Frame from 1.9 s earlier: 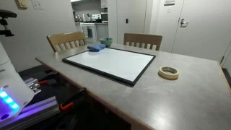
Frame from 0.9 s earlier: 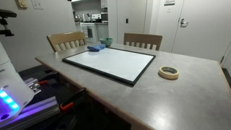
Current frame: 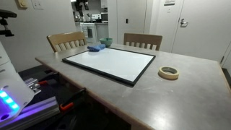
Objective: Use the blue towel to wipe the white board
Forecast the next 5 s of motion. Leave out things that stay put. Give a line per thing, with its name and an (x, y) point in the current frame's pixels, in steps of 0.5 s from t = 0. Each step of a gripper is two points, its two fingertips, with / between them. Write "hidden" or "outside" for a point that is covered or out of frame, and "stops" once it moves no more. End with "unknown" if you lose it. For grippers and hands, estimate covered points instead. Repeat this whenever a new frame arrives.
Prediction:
gripper: (88, 10)/(82, 16) (93, 19)/(88, 24) (97, 27)/(91, 31) (98, 32)/(91, 35) (97, 32)/(90, 36) (94, 40)/(88, 43) (98, 45)/(91, 48) (99, 46)/(92, 49) (98, 45)/(92, 48) (96, 44)/(91, 47) (97, 45)/(90, 49)

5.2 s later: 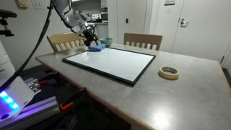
gripper: (98, 45)/(92, 49) (99, 44)/(93, 48) (99, 45)/(94, 48) (99, 46)/(95, 48) (98, 45)/(96, 47) (99, 45)/(96, 47) (101, 44)/(96, 48) (102, 44)/(97, 48) (100, 46)/(98, 48) (99, 48)/(99, 48) (97, 45)/(97, 45)

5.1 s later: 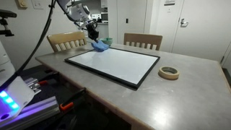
blue towel: (100, 46) (94, 41) (92, 40) (93, 43) (94, 46) (95, 47) (96, 48) (99, 49) (102, 50) (103, 50) (104, 50)
gripper: (97, 43)/(97, 43) (94, 35)/(94, 35) (92, 31)/(91, 31) (93, 39)/(93, 39) (95, 44)/(95, 44) (98, 46)/(98, 46) (101, 49)/(101, 49) (104, 49)/(104, 49) (107, 49)/(107, 49) (109, 49)/(109, 49) (109, 49)/(109, 49)

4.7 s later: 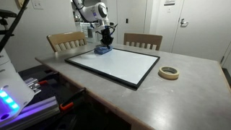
blue towel: (103, 50) (105, 50) (109, 51) (113, 52) (116, 53) (118, 53) (119, 53) (119, 53) (122, 54) (129, 55) (135, 56)
gripper: (109, 49)/(109, 49) (111, 49)/(110, 49) (116, 49)/(116, 49) (120, 52)/(120, 52) (124, 53)/(123, 54) (126, 54)/(126, 54) (127, 54)/(126, 54) (127, 54)/(126, 54) (129, 54)/(129, 54) (138, 56)/(138, 56) (145, 57)/(144, 58)

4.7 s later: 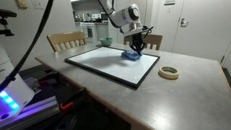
blue towel: (131, 55) (137, 57) (143, 58) (148, 58) (156, 55) (161, 56) (158, 63) (154, 65) (147, 65) (141, 64) (135, 62)
gripper: (140, 56)/(139, 56) (147, 58)/(147, 58) (152, 59)/(152, 59) (158, 58)/(158, 58) (161, 49)/(161, 49) (170, 43)/(169, 43) (159, 56)/(158, 56) (148, 58)/(147, 59) (140, 59)/(140, 59) (135, 60)/(135, 60) (131, 59)/(130, 59)

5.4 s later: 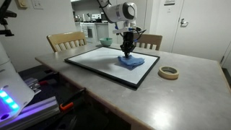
blue towel: (131, 61) (128, 60) (124, 59) (121, 58) (119, 57) (116, 56) (114, 55) (109, 55) (105, 53) (100, 52) (95, 51)
gripper: (127, 58)/(127, 58) (123, 57)/(123, 57) (120, 56)/(120, 56) (117, 56)/(117, 56) (115, 55)/(115, 55) (113, 54)/(112, 54) (111, 54)/(110, 54) (106, 53)/(106, 53) (102, 52)/(101, 52) (96, 52)/(96, 52) (92, 50)/(91, 50)

